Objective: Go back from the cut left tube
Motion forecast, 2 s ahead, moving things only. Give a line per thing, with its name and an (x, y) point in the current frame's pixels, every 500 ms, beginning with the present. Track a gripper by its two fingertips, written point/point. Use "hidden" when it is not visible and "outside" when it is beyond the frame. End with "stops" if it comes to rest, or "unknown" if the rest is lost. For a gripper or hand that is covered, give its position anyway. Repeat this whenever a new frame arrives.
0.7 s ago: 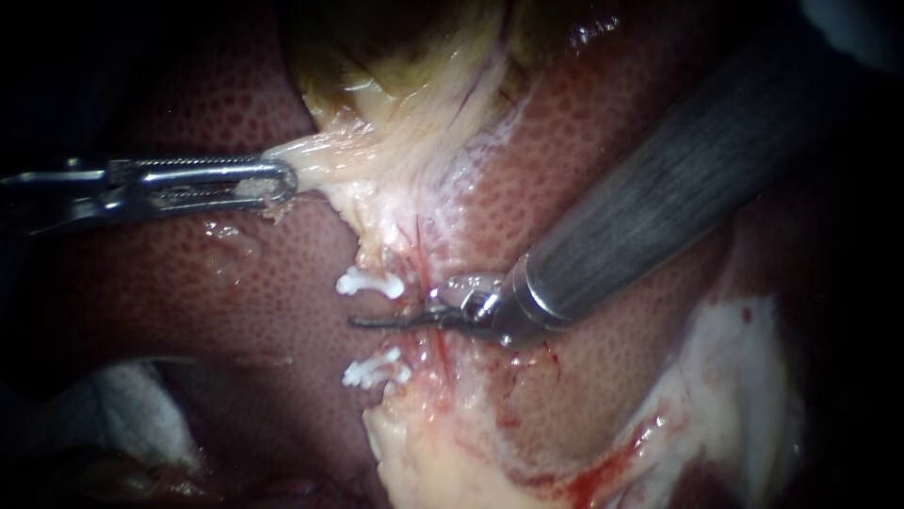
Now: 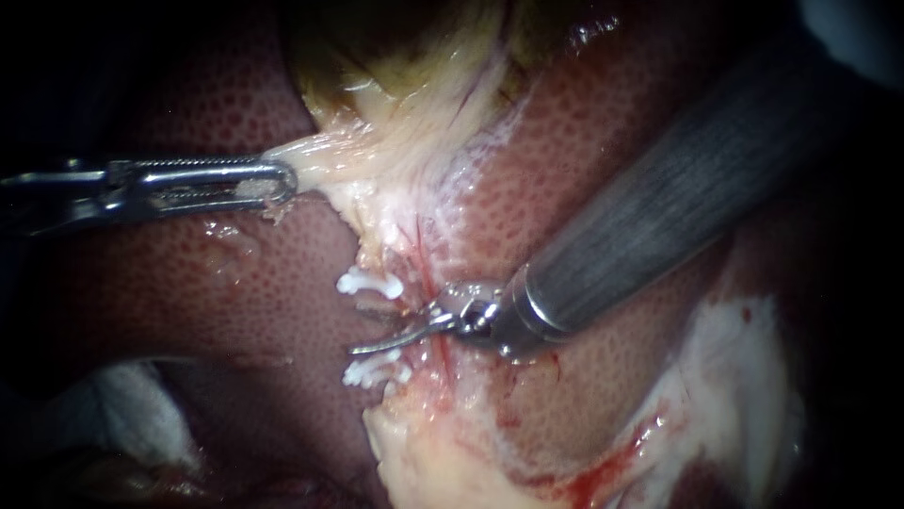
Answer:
gallbladder with clipped duct: (404, 93) (404, 93) (405, 94) (413, 97) (428, 96)
left gripper: (297, 181)/(291, 170) (296, 181)/(290, 169) (300, 184)/(294, 172) (330, 203)/(324, 190) (410, 222)/(404, 209)
right gripper: (352, 348)/(352, 352) (416, 334)/(424, 383) (523, 276)/(533, 340) (557, 251)/(565, 318) (558, 252)/(566, 320)

